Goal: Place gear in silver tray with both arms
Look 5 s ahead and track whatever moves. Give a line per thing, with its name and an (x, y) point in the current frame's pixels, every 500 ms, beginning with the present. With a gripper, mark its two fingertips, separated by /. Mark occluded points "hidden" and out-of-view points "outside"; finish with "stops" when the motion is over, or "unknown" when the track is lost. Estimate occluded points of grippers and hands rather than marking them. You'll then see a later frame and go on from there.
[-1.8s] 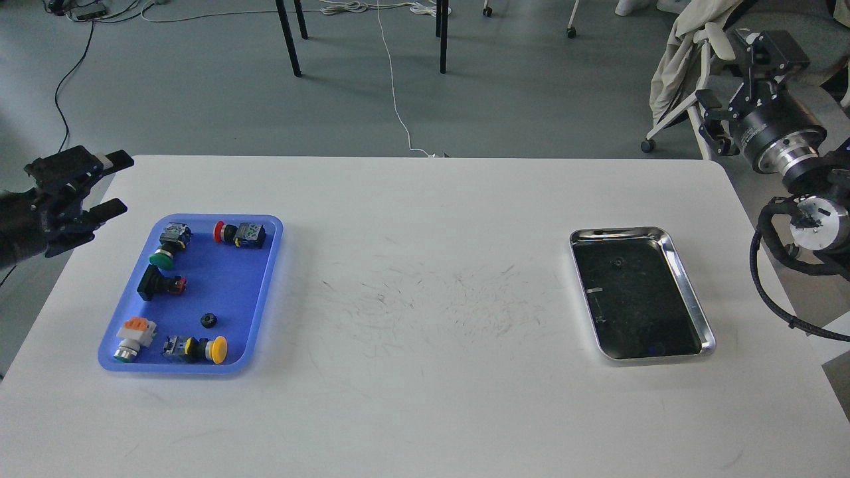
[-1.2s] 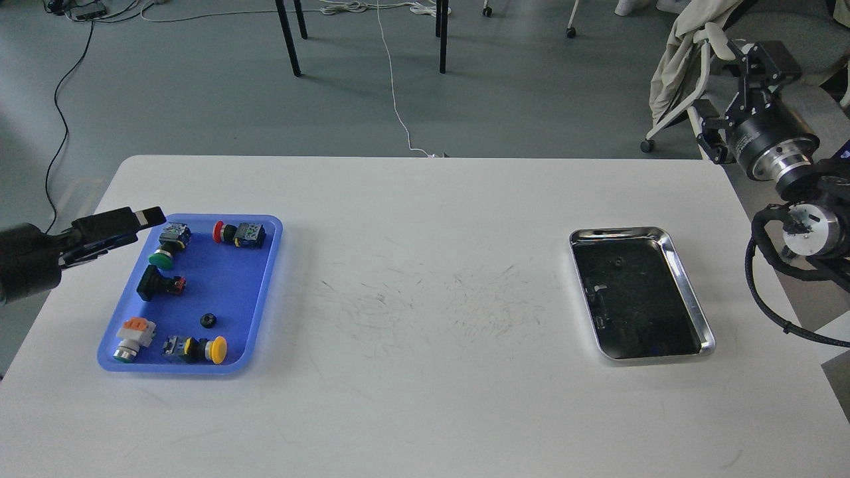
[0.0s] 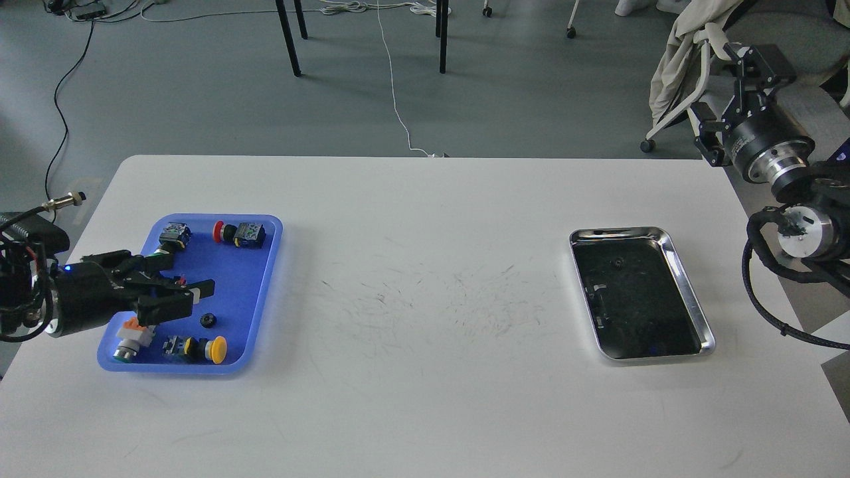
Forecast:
small black gear: (209, 320) (209, 320) (209, 320) (209, 320) (209, 320) (209, 320) (210, 321) (213, 321) (211, 314) (202, 278) (248, 240)
robot's left gripper: (211, 285)/(174, 263) (218, 304)/(184, 278) (228, 321)/(196, 293) (237, 328)/(213, 302) (225, 325)/(204, 304) (221, 328)/(205, 312) (218, 328)/(207, 315) (219, 323)/(211, 314) (217, 319)/(213, 315) (200, 290)/(197, 286) (232, 235)/(229, 231)

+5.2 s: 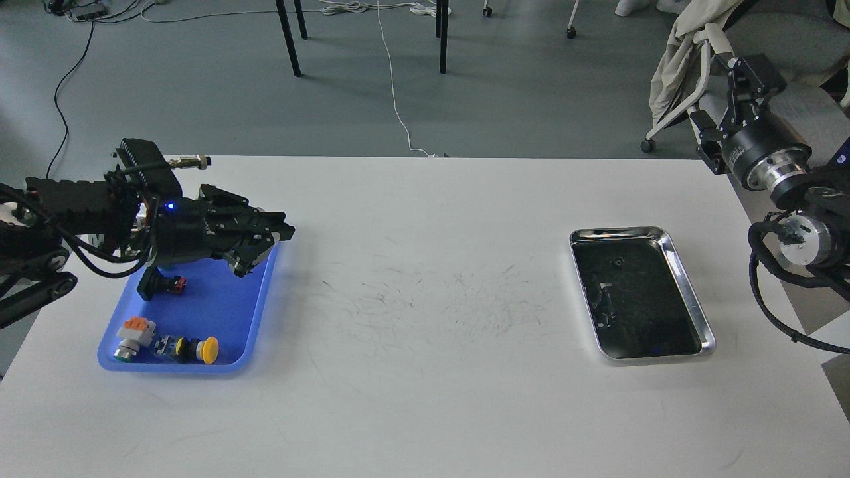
small black gear: (286, 230) (395, 269) (469, 301) (530, 329) (511, 321) (495, 312) (495, 322) (490, 329) stops
robot's left gripper: (272, 230)/(269, 225) (401, 269)/(398, 264) (476, 298)/(474, 293) (536, 329)/(534, 324) (496, 311)/(493, 307) (496, 310)/(493, 305) (502, 320)/(499, 315) (496, 336)/(493, 331) (496, 333)/(493, 327) (502, 333)/(494, 319) (507, 328)/(495, 311)
robot's right gripper: (721, 55)/(697, 108) (731, 47)/(704, 101) (708, 53)/(681, 105) (708, 54)/(682, 106) (712, 55)/(686, 107) (710, 59)/(685, 110) (704, 63)/(680, 115) stops

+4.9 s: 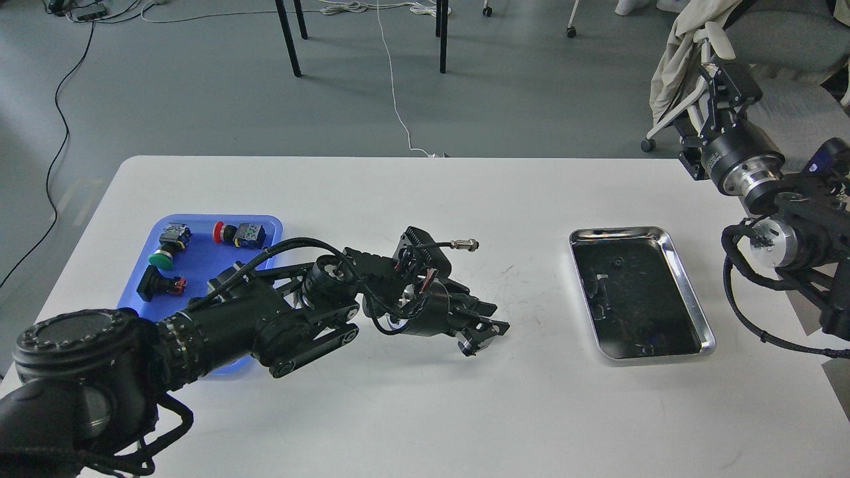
robot's left gripper: (505, 331)/(493, 314) (535, 276)/(513, 256) (417, 184)/(384, 176) (309, 123)/(281, 139) (229, 134)/(216, 169) (143, 126)/(145, 171) (81, 115)/(96, 164) (75, 118)/(93, 167) (70, 121)/(88, 170) (57, 121)/(77, 170) (57, 122)/(78, 171)
robot's right gripper: (703, 65)/(680, 116) (693, 58)/(674, 109) (658, 53)/(651, 102) (590, 68)/(598, 105) (512, 156)/(540, 156) (492, 237)/(522, 214) (486, 295)/(509, 257) (479, 328)/(495, 286) (477, 338)/(489, 296) (483, 348)/(492, 307) (480, 346)/(487, 313)

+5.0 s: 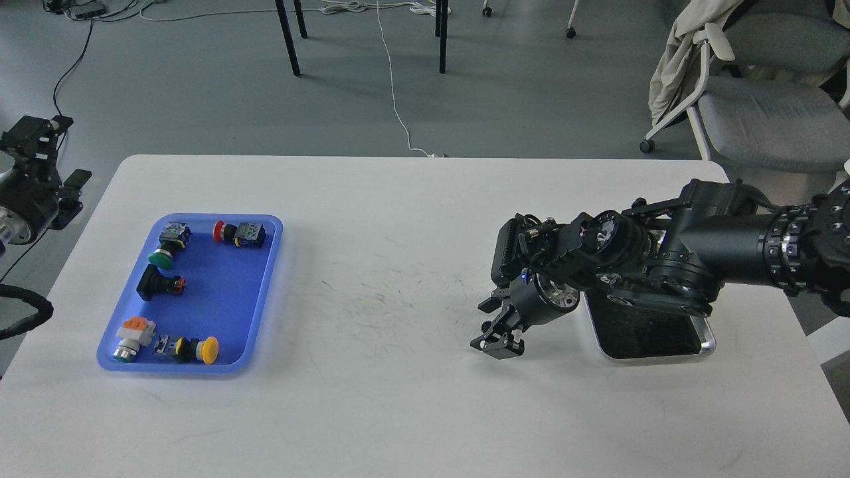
small black gear: (487, 328) (487, 328) (487, 328) (489, 328) (489, 327) (489, 325) (505, 285) (569, 271) (639, 282) (648, 299) (640, 306)
robot's left gripper: (58, 122)/(79, 171) (58, 124)/(78, 173) (58, 124)/(79, 173) (59, 130)/(79, 178) (59, 132)/(78, 180) (58, 132)/(78, 180) (60, 133)/(79, 182) (67, 139)/(86, 186) (69, 142)/(88, 190) (69, 147)/(88, 194) (79, 152)/(97, 199)
robot's right gripper: (479, 347)/(486, 313) (485, 343)/(492, 312) (486, 343)/(491, 315) (492, 339)/(496, 320) (490, 339)/(492, 323) (489, 332)/(489, 327) (502, 293)/(502, 292) (594, 252)/(595, 252) (649, 281)/(649, 281) (651, 304)/(651, 303) (635, 311)/(639, 300)

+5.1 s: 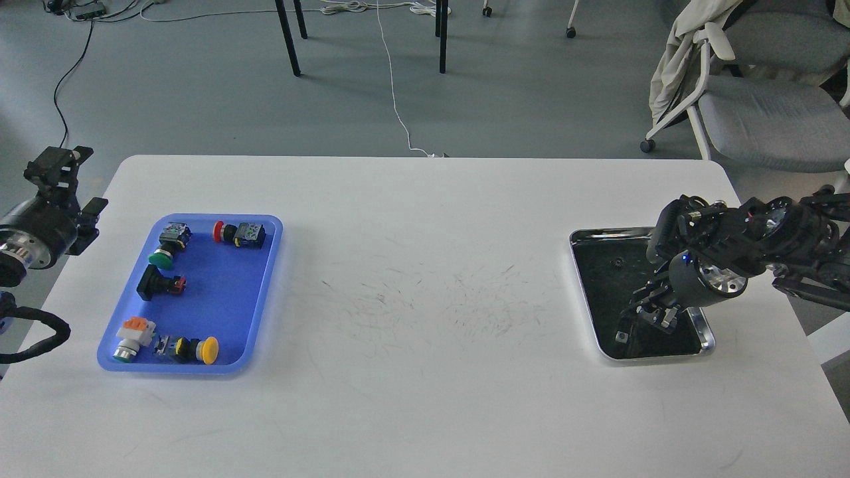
robot's left gripper: (79, 152)/(97, 199) (77, 152)/(95, 199) (77, 161)/(94, 207) (51, 153)/(75, 201) (31, 122)/(69, 170) (79, 79)/(124, 128) (140, 68)/(182, 119) (136, 78)/(175, 130) (148, 91)/(183, 143) (128, 81)/(171, 133) (138, 88)/(182, 138)
robot's right gripper: (635, 314)/(640, 298) (633, 310)/(648, 276) (604, 227)/(633, 198) (623, 130)/(659, 126) (668, 65)/(687, 96) (695, 62)/(694, 108) (701, 65)/(688, 115) (666, 100)/(656, 148) (665, 93)/(637, 145) (659, 69)/(623, 121) (637, 78)/(603, 127)

